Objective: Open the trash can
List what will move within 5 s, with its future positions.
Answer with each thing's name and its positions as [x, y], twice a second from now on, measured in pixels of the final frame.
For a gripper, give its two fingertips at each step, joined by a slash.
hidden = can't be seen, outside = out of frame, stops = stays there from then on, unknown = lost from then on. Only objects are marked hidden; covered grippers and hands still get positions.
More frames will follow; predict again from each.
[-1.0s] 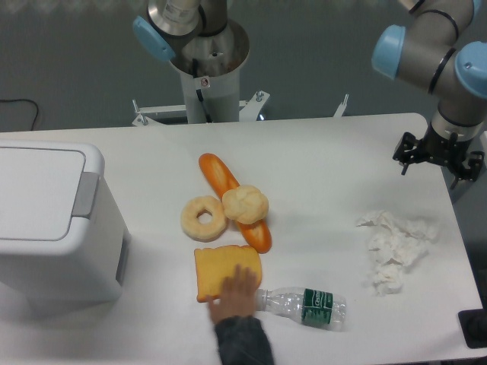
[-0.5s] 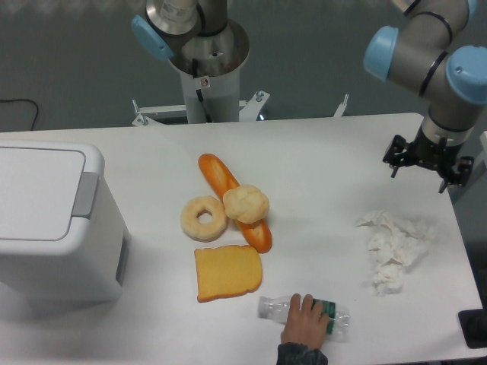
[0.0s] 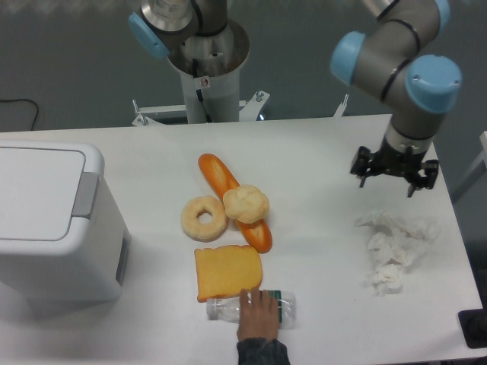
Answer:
gripper: [408, 191]/[364, 183] [367, 199]/[326, 194] [231, 199]/[231, 199] [155, 179]/[155, 179] [113, 182]/[113, 182] [94, 192]/[94, 192] [94, 202]/[94, 202] [93, 200]/[93, 200] [156, 204]/[138, 201] [280, 200]/[226, 199] [312, 191]/[265, 193]

